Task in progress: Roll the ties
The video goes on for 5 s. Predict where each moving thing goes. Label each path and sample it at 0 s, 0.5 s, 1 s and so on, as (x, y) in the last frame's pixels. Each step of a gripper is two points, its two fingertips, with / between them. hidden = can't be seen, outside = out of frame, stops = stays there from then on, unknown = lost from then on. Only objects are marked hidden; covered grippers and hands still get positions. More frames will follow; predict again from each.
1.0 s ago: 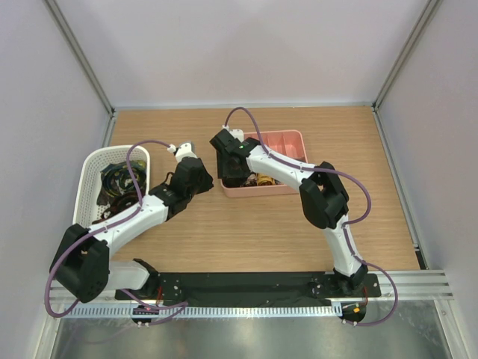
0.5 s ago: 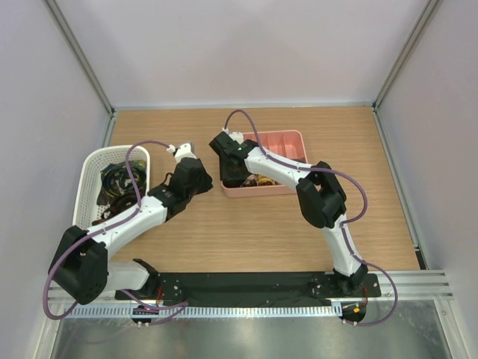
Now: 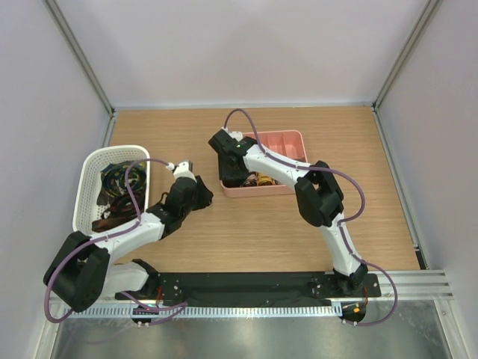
robot's left gripper: (206, 194)/(211, 192) (212, 191)/(215, 190) (220, 187)/(220, 187) (225, 196)/(225, 196) (228, 186)/(228, 186) (229, 181)/(229, 181) (228, 176)/(229, 176) (229, 176)/(229, 176) (231, 175)/(232, 175) (229, 175)/(229, 175) (228, 177)/(228, 177)

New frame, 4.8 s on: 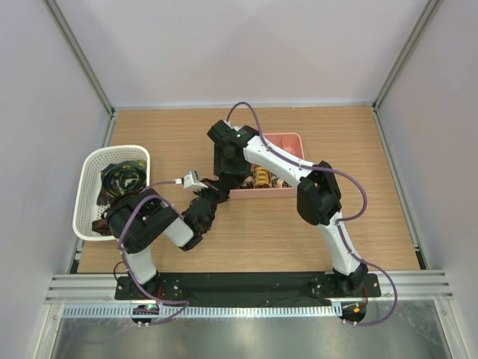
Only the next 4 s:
pink compartment tray: (261, 166) (261, 166) (261, 166) (261, 166) (261, 166) (261, 166) (261, 166) (260, 154) (258, 139)
dark brown rolled tie: (228, 179) (227, 178) (227, 177) (227, 178) (227, 179) (227, 179) (227, 179) (226, 166) (226, 150)
robot's left gripper: (228, 176)/(228, 176) (231, 179)/(231, 179) (222, 186)/(224, 186) (200, 173)/(201, 172) (196, 181)/(197, 181) (195, 177)/(197, 177) (187, 189)/(208, 186) (184, 192)/(210, 190) (182, 196)/(208, 194)
robot's right gripper: (220, 177)/(239, 177) (217, 168)/(234, 169) (236, 165)/(241, 165) (228, 166)/(229, 166) (226, 185)/(226, 185) (225, 173)/(229, 172) (264, 197)/(271, 196) (259, 187)/(266, 186) (251, 170)/(270, 169)

